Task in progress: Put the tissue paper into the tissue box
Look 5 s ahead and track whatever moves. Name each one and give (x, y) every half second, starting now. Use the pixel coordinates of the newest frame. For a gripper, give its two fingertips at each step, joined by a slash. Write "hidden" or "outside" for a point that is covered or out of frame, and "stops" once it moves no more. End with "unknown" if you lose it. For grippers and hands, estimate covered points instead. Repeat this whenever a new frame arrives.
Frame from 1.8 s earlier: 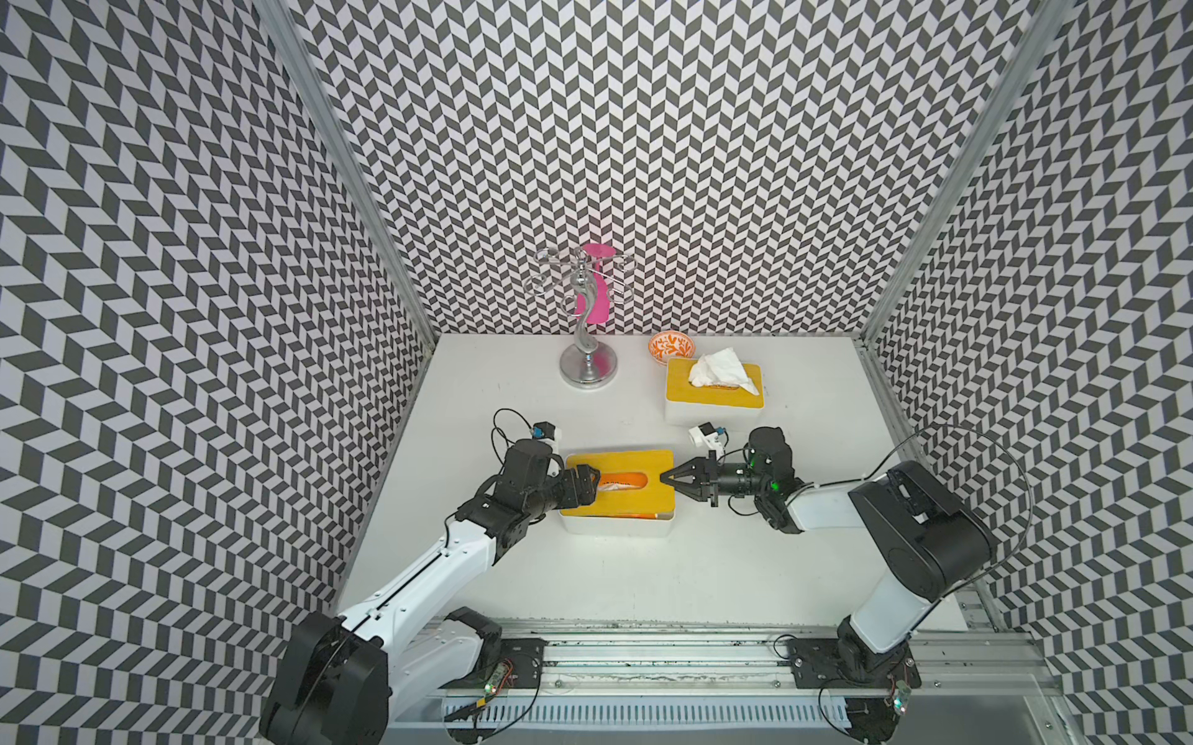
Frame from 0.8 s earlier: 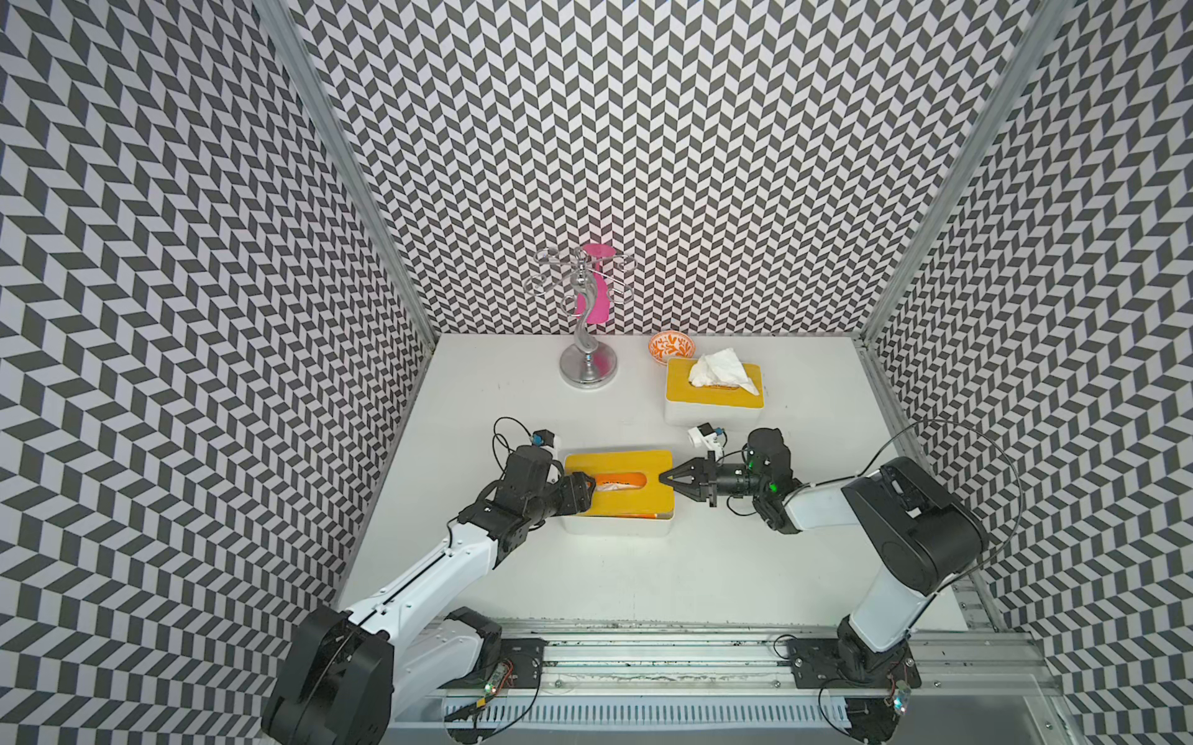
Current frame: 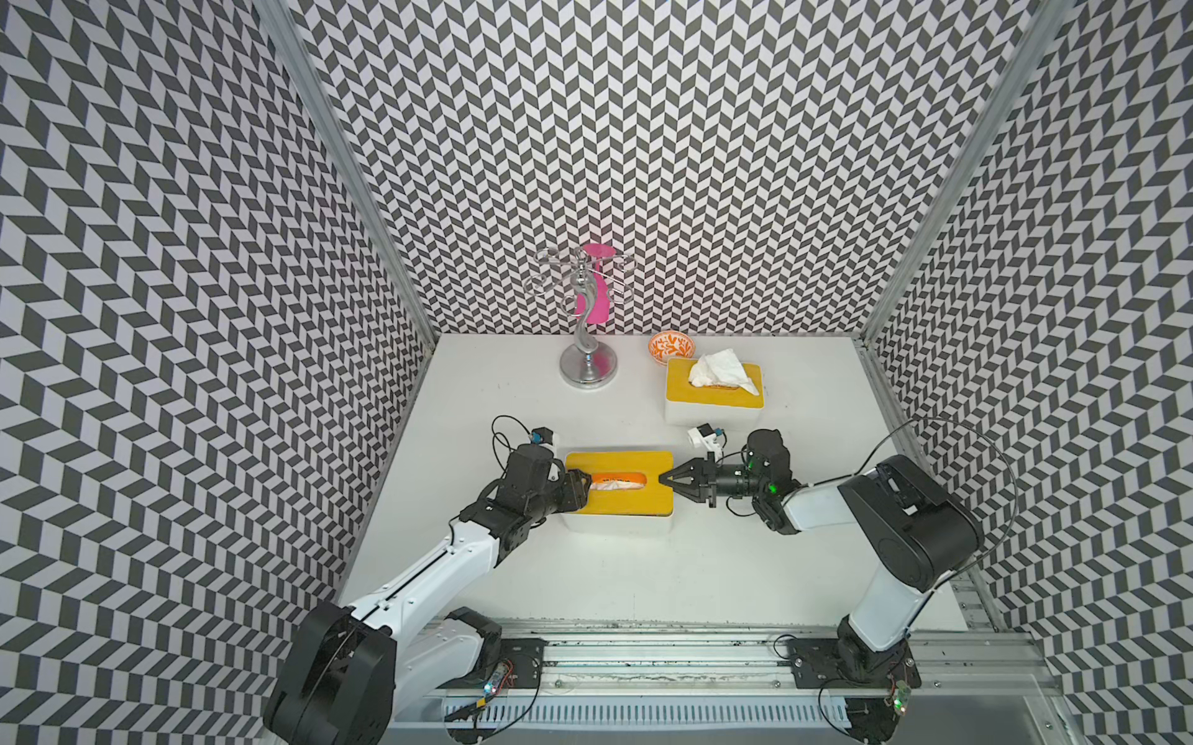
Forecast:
robot's left gripper: (567, 483)/(591, 480) (568, 483)/(591, 481) (567, 483)/(590, 481) (567, 483)/(590, 481) (563, 486)/(593, 483) (553, 456)/(595, 453) (516, 430)/(566, 432) (506, 440)/(559, 443) stops
robot's right gripper: (659, 479)/(659, 482) (667, 477)/(668, 484) (682, 483)/(686, 490) (668, 471)/(680, 475) (664, 474)/(678, 476) (662, 452)/(680, 450) (609, 480)/(627, 476) (613, 488)/(625, 486) (612, 485)/(614, 485) (608, 476)/(609, 476) (600, 474)/(616, 470)

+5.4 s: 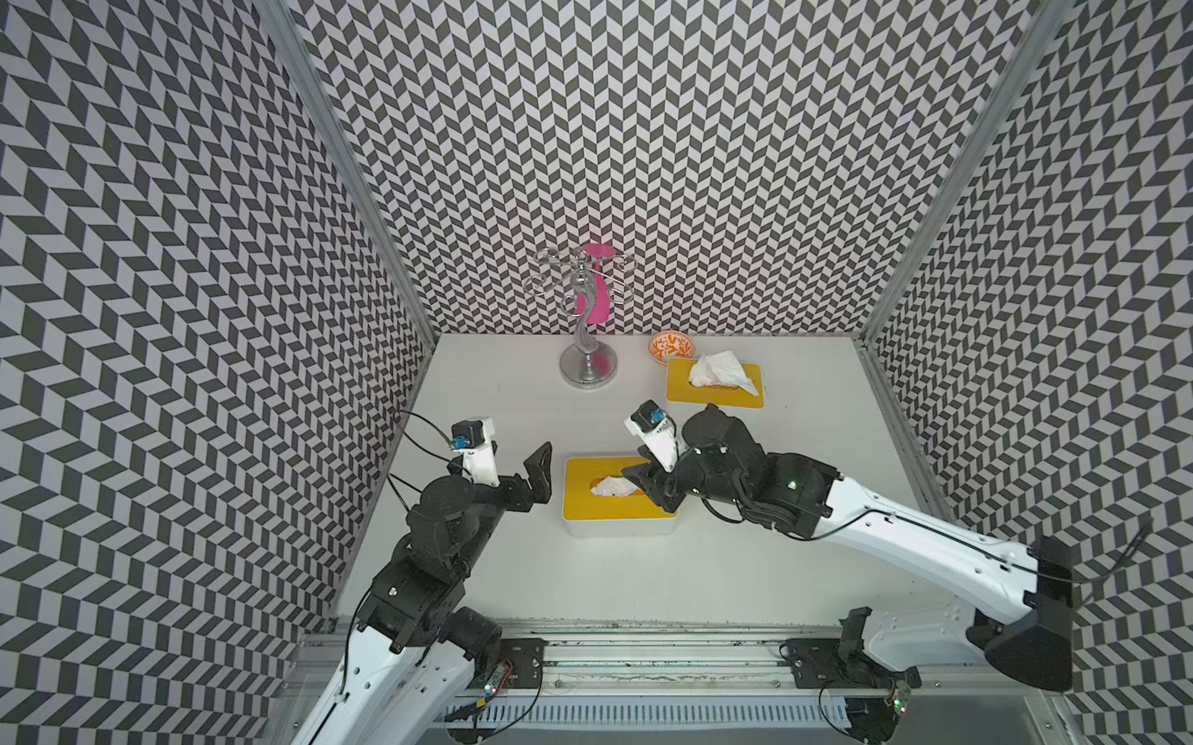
robot's right gripper: (623, 471)/(639, 452) (639, 527)/(639, 486) (628, 518)/(623, 496) (626, 509)/(622, 495) (624, 496)/(623, 494) (623, 483)/(623, 482) (626, 493)/(626, 466) (612, 502)/(608, 471) (612, 497)/(609, 485) (616, 472)/(616, 470) (628, 463)/(632, 448)

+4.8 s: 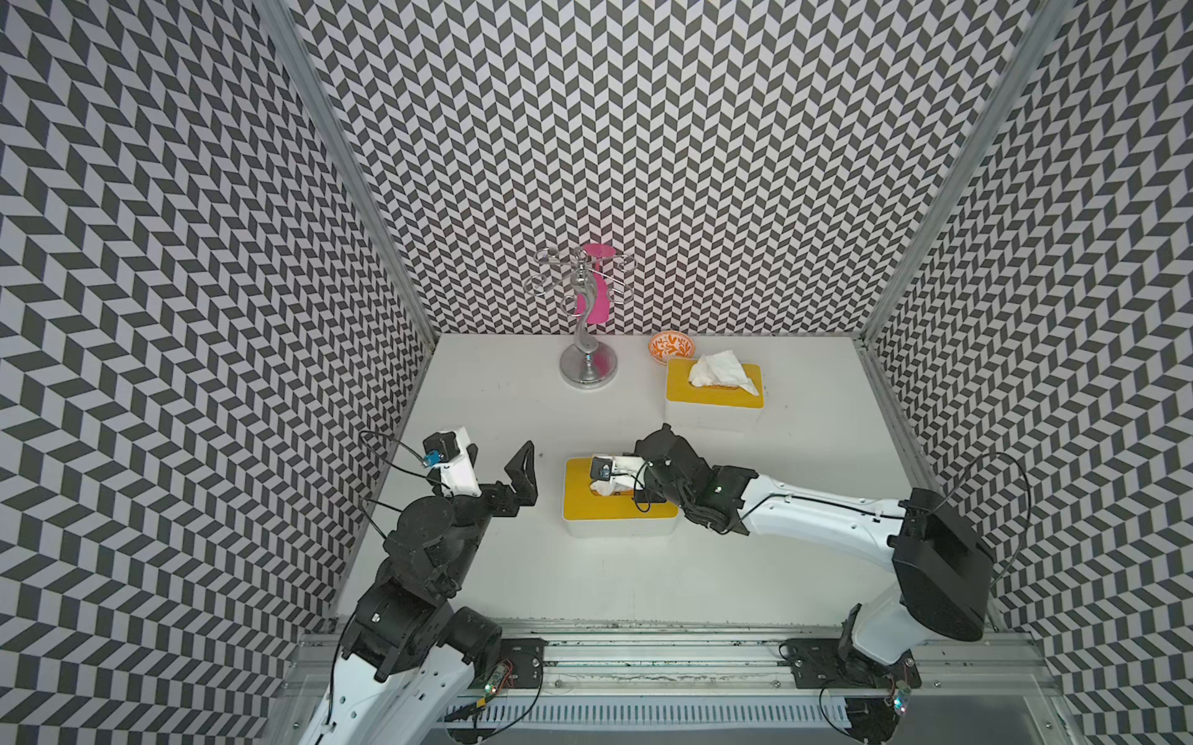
yellow slotted lid: (621, 488) (621, 488) (621, 488) (621, 488) (622, 481) (626, 460) (630, 436) stops
white tissue box: (621, 497) (621, 497) (621, 497) (621, 497) (622, 490) (626, 469) (630, 447) stops
white tissue paper in orange wrapper: (615, 486) (613, 488) (620, 490) (621, 490) (622, 482) (626, 461) (630, 436) stops
robot's left gripper: (477, 446)/(531, 443) (477, 446)/(531, 443) (509, 459)/(554, 452) (541, 489)/(565, 469) (567, 489)/(583, 469) (575, 464)/(596, 443) (580, 438)/(605, 419) (533, 416)/(571, 402) (472, 450)/(520, 436) (464, 443)/(513, 433) (472, 432)/(519, 425)
robot's right gripper: (626, 456)/(627, 455) (625, 471)/(633, 440) (653, 494)/(683, 449) (671, 499)/(696, 492) (656, 501)/(678, 501) (657, 463)/(680, 470) (656, 439)/(680, 450) (702, 419)/(734, 420) (810, 441)/(862, 454) (797, 437)/(848, 442) (793, 422)/(842, 427)

